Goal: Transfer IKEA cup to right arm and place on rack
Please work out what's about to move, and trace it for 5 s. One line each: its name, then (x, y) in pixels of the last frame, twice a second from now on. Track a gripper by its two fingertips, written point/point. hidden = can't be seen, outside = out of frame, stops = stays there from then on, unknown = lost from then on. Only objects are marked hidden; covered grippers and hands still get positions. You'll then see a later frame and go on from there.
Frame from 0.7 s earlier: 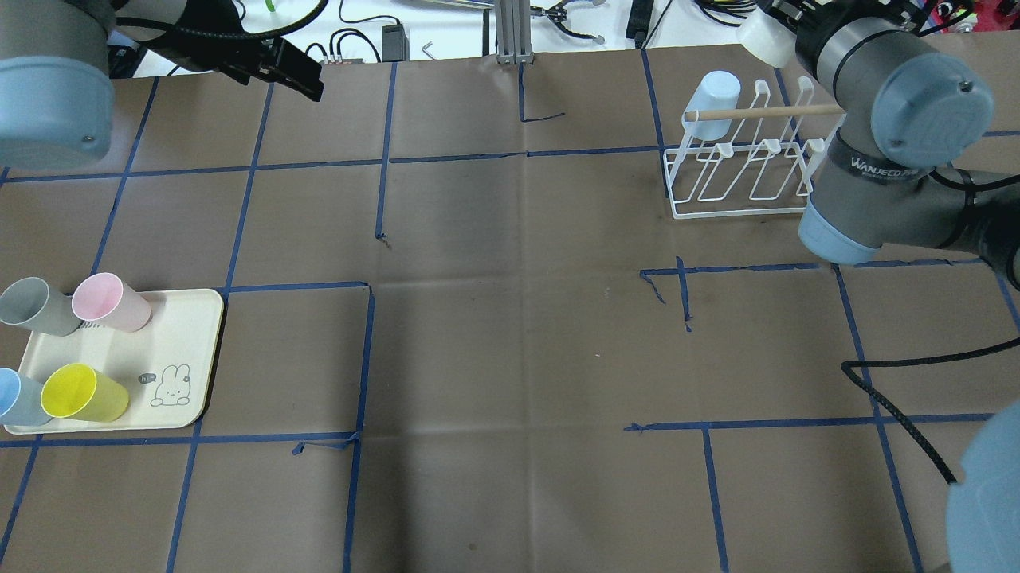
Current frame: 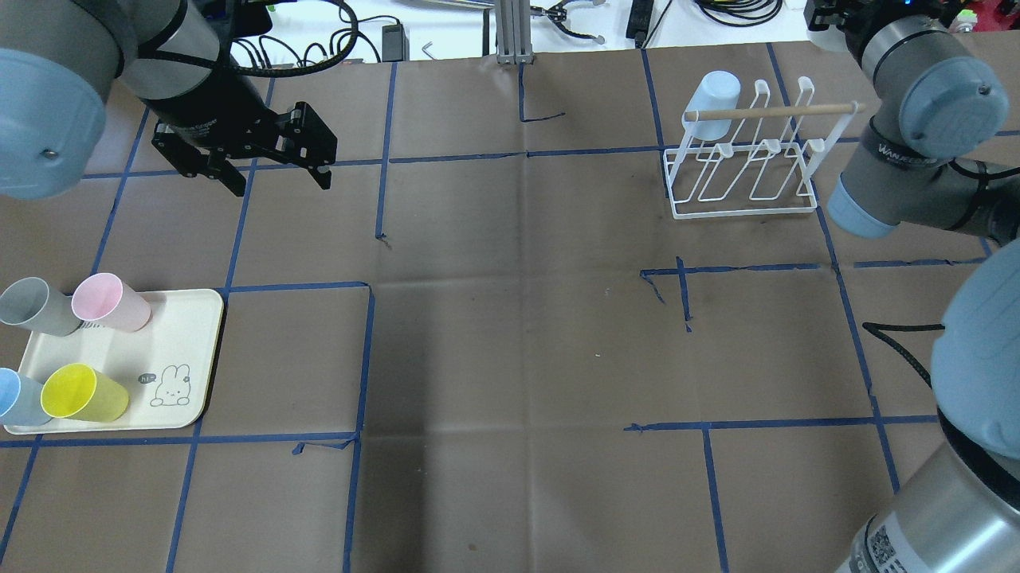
white cup: (832, 19) (833, 25) (826, 41) (796, 90) (791, 103) stops
robot's left gripper: (247, 190)/(324, 183) (242, 202)/(320, 195) (226, 195)/(305, 191) (226, 191)/(305, 186) stops
robot's right gripper: outside (813, 14)/(863, 14) (804, 37)/(851, 37) (797, 47)/(849, 48) (793, 47)/(856, 48) (796, 28)/(863, 29) (785, 17)/(856, 17) (777, 55)/(850, 56) (757, 110)/(836, 114) (747, 142)/(835, 149) (722, 160)/(812, 160)

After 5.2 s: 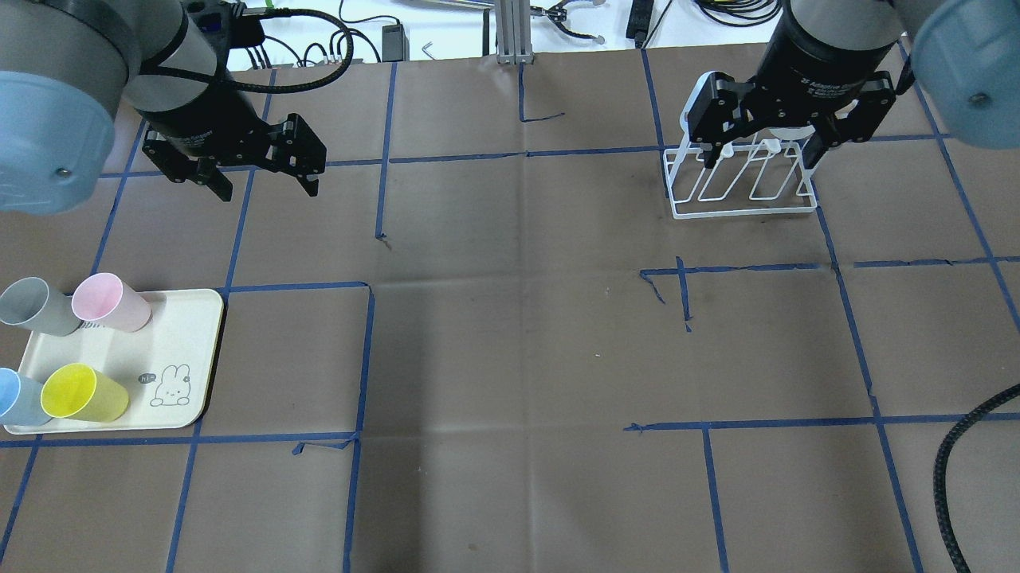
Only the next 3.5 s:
robot's right gripper: (711, 162)/(801, 163) (685, 162)/(772, 166) (681, 163)/(767, 167) (677, 156)/(762, 159) (680, 158)/(765, 160) (689, 158)/(775, 158) stops

